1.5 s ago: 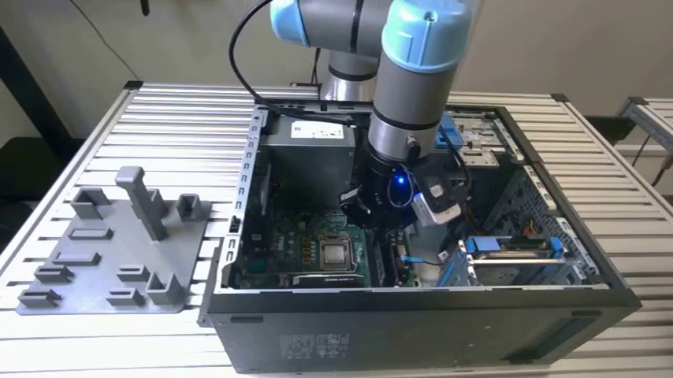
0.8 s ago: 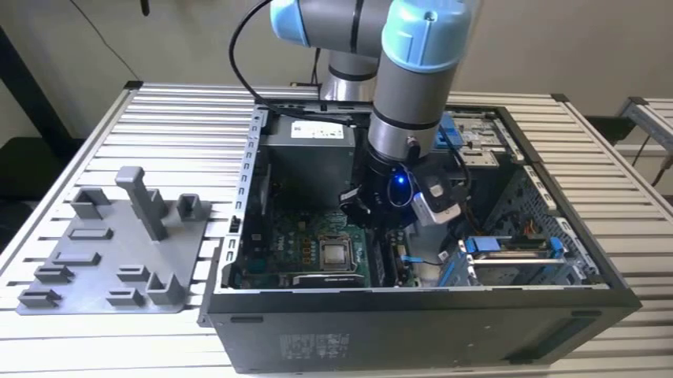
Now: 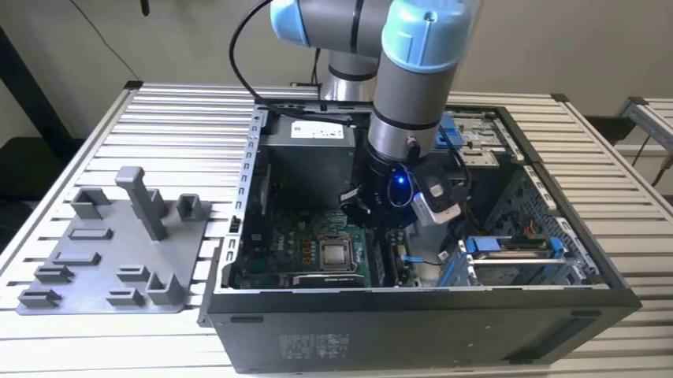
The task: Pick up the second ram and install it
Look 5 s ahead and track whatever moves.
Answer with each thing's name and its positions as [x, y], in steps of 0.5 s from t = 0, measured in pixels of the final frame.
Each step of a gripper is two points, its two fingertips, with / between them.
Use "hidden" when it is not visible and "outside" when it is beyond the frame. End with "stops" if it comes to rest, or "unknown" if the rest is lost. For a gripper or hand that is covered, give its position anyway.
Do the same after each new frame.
gripper: [379, 241]/[376, 241] [379, 241]/[376, 241] [379, 242]/[376, 242] [379, 242]/[375, 242] [382, 236]/[375, 236] [384, 228]/[376, 228] stops

